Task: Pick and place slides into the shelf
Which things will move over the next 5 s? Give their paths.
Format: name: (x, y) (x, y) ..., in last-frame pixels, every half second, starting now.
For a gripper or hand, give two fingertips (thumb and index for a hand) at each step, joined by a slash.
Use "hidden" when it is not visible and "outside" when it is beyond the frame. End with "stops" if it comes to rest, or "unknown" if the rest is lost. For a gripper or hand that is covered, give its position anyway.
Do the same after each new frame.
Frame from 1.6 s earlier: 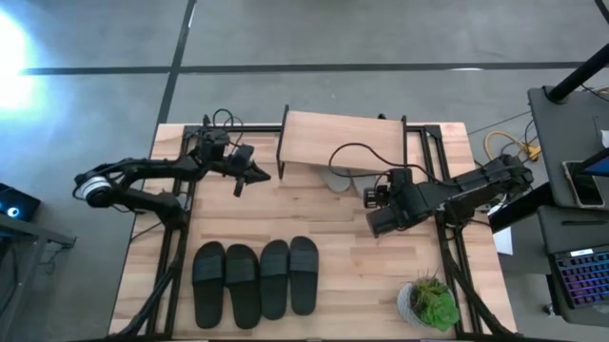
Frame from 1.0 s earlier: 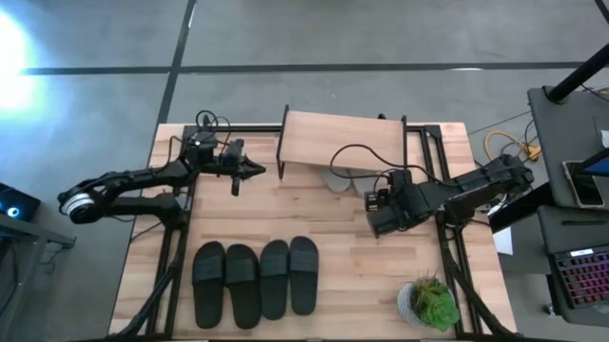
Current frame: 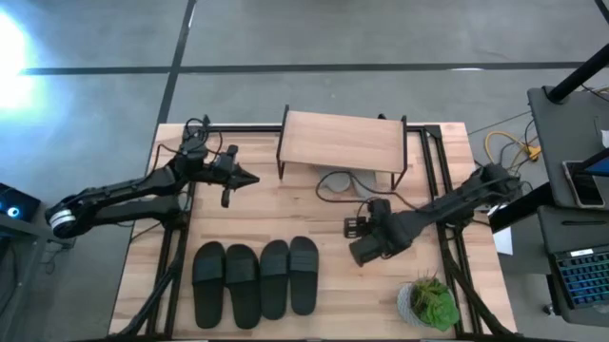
robot's left gripper: (258, 177)/(258, 177) (247, 200)/(247, 200) (244, 212)/(244, 212) (245, 210)/(245, 210) (247, 206)/(247, 206) (251, 206)/(251, 206) (255, 195)/(255, 195) (281, 137)/(281, 137) (293, 68)/(293, 68) (297, 64)/(297, 64) (301, 93)/(301, 93)
robot's right gripper: (360, 222)/(370, 222) (356, 226)/(363, 227) (338, 240)/(347, 240) (342, 236)/(351, 235) (369, 226)/(378, 226) (350, 211)/(360, 209) (340, 202)/(353, 199) (346, 155)/(359, 152) (356, 135)/(370, 131) (367, 117)/(382, 115) (369, 113)/(384, 111)

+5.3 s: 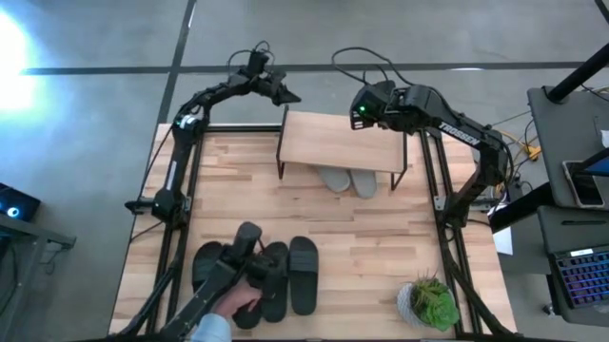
wooden shelf with black frame: (343, 144) (344, 150) (345, 156) (346, 158) (346, 161) (347, 163) stops
human hand: (244, 279)/(261, 294) (242, 293)/(259, 307) (240, 306)/(257, 320) (242, 313)/(260, 326) (246, 318)/(263, 332) (250, 322)/(267, 336) (256, 321)/(273, 335) (262, 324)/(278, 337) (269, 327)/(283, 339) stops
robot's left gripper: (300, 100)/(300, 100) (291, 122)/(291, 122) (291, 129)/(291, 129) (298, 122)/(298, 122) (304, 145)/(304, 145) (294, 146)/(294, 146) (298, 146)/(298, 146) (302, 150)/(302, 150) (306, 151)/(306, 151) (319, 147)/(319, 147) (307, 150)/(307, 150)
robot's right gripper: (370, 114)/(384, 112) (369, 114)/(384, 112) (368, 114)/(382, 112) (362, 121)/(376, 119) (361, 121)/(375, 119) (362, 120)/(376, 117) (362, 115)/(376, 111) (374, 98)/(389, 94) (385, 92)/(399, 89) (388, 94)/(403, 90) (392, 93)/(406, 89)

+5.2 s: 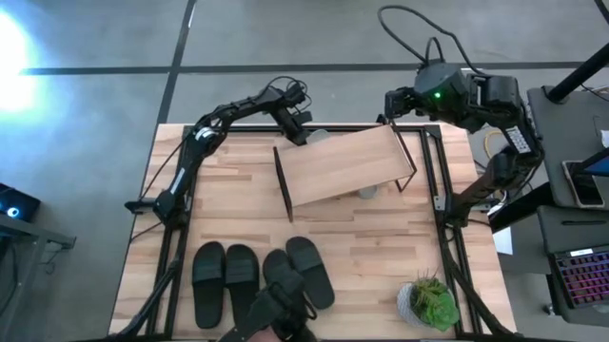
wooden shelf with black frame: (344, 167) (344, 167) (344, 167) (344, 167) (349, 175) stops
black slide sandal: (310, 273) (310, 273) (310, 273) (310, 273) (314, 281) (316, 285) (316, 285) (316, 283) stops
black slide sandal: (284, 287) (284, 289) (284, 291) (285, 293) (285, 291) (285, 289) (285, 285) (284, 281) (283, 273) (280, 263) (280, 263)
human hand: (267, 328)/(281, 339) (269, 327)/(282, 339) (270, 327)/(284, 339) (275, 330)/(285, 340) (275, 328)/(286, 339) (279, 324)/(291, 337) (290, 318)/(306, 334) (288, 316)/(307, 332) (277, 319)/(302, 333) (257, 330)/(271, 340) outside
robot's left gripper: (308, 149)/(308, 149) (313, 145)/(313, 145) (315, 147)/(315, 147) (317, 149)/(317, 149) (318, 165)/(318, 165) (318, 154)/(318, 154) (325, 146)/(325, 146) (331, 137)/(331, 137) (327, 135)/(327, 135) (299, 149)/(299, 149) (305, 155)/(305, 155)
robot's right gripper: (389, 94)/(404, 91) (385, 97)/(399, 95) (385, 99)/(399, 95) (391, 97)/(405, 93) (407, 92)/(421, 88) (387, 97)/(401, 92) (392, 93)/(406, 88) (394, 91)/(408, 86) (399, 87)/(414, 80) (409, 81)/(424, 71) (430, 78)/(446, 67)

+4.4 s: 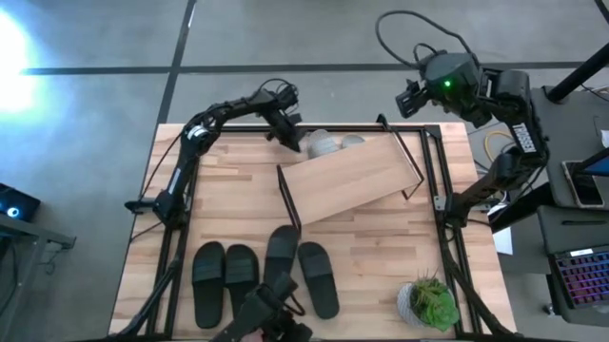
human hand: (257, 330)/(271, 340) outside outside outside (282, 329)/(306, 336) (277, 327)/(302, 336) (280, 321)/(305, 329) (262, 318)/(290, 325) outside outside outside
robot's left gripper: (300, 150)/(300, 150) (306, 152)/(306, 152) (312, 157)/(312, 157) (320, 151)/(320, 151) (322, 149)/(322, 149) (317, 148)/(317, 148) (320, 144)/(320, 144) (310, 138)/(310, 138) (295, 108)/(295, 108) (301, 168)/(301, 168) (305, 221)/(305, 221)
robot's right gripper: (407, 81)/(423, 71) (424, 79)/(440, 68) (424, 81)/(439, 70) (418, 81)/(433, 71) (418, 81)/(433, 72) (411, 82)/(426, 74) (410, 83)/(426, 74) (416, 77)/(432, 69) (415, 78)/(431, 72) (409, 86)/(424, 79) (405, 88)/(419, 81)

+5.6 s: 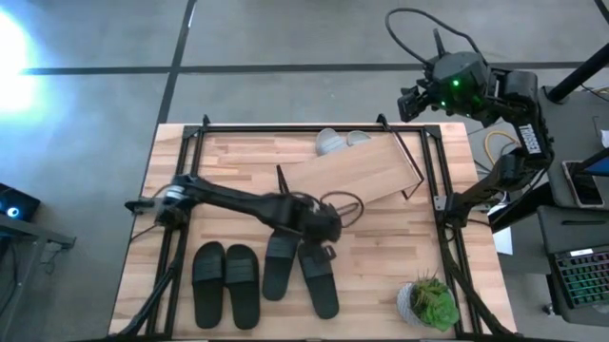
wooden shelf with black frame: (350, 179) (349, 170) (348, 161) (347, 160) (347, 160) (346, 159) (342, 159) (338, 159) (334, 159) (331, 159) (328, 159)
robot's left gripper: (325, 233)/(325, 233) (315, 217)/(315, 217) (297, 196)/(297, 196) (300, 182)/(300, 182) (293, 175)/(293, 175) (290, 174)/(290, 174) (287, 178)/(287, 178) (287, 179)/(287, 179) (287, 179)/(287, 179) stops
robot's right gripper: (401, 90)/(415, 83) (399, 93)/(413, 85) (401, 93)/(415, 85) (411, 130)/(422, 125) (422, 142)/(435, 140) (429, 161)/(440, 159) (424, 162)/(424, 162) (405, 143)/(406, 143) (391, 140)/(391, 140) (386, 149)/(387, 149) (388, 142)/(389, 142)

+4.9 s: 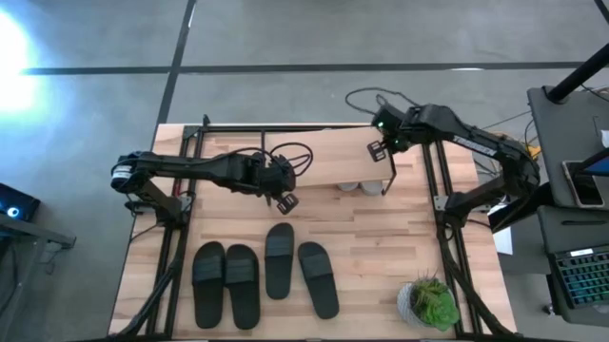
black slide sandal: (319, 280) (319, 280) (319, 280) (319, 280) (319, 280) (319, 280) (315, 267) (317, 236) (314, 212) (317, 201) (317, 203)
robot's left gripper: (285, 182)/(285, 182) (275, 181)/(275, 181) (264, 181)/(264, 181) (248, 181)/(248, 181) (228, 191)/(228, 191) (220, 191)/(220, 191) stops
robot's right gripper: (389, 145)/(389, 145) (386, 169)/(386, 169) (384, 230)/(384, 229) (343, 279)/(346, 276) (327, 278)/(332, 269) (322, 285)/(326, 271) (313, 259)/(316, 248) (315, 220)/(316, 220) (311, 202)/(312, 199) (314, 194)/(313, 188) (315, 205)/(316, 195)

